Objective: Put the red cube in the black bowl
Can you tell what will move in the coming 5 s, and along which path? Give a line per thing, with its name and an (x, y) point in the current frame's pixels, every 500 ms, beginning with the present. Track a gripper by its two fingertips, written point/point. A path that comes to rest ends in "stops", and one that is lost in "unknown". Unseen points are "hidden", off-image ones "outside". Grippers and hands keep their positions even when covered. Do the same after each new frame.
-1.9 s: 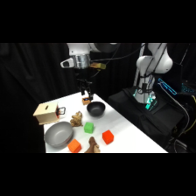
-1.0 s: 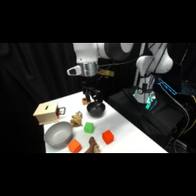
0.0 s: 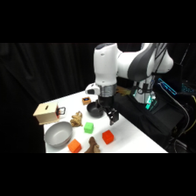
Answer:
red cube: (108, 137) (108, 137) (108, 137) (108, 137) (108, 137) (108, 137) (107, 137) (107, 137) (107, 135) (105, 131) (102, 126)
gripper: (101, 115)/(111, 124) (103, 121)/(113, 131) (105, 126)/(114, 136) (106, 128)/(115, 139) (106, 130)/(114, 141) (105, 131)/(113, 142) (105, 133)/(111, 142) (106, 135)/(110, 141) (105, 134)/(109, 140) (104, 129)/(108, 136) (101, 124)/(105, 130)

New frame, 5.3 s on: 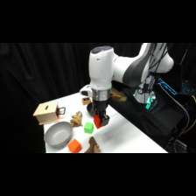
red cube: (99, 121) (99, 114) (99, 107) (97, 104) (96, 101) (94, 99) (96, 104) (98, 109) stops
gripper: (98, 120)/(102, 125) (97, 112)/(99, 117) (98, 106)/(100, 110) (98, 101)/(99, 105) (96, 98)/(96, 101) (94, 98)/(94, 101) (95, 102)/(95, 105) (95, 102)/(95, 107) (94, 101)/(94, 107) (93, 97)/(93, 103) (92, 91)/(91, 97)

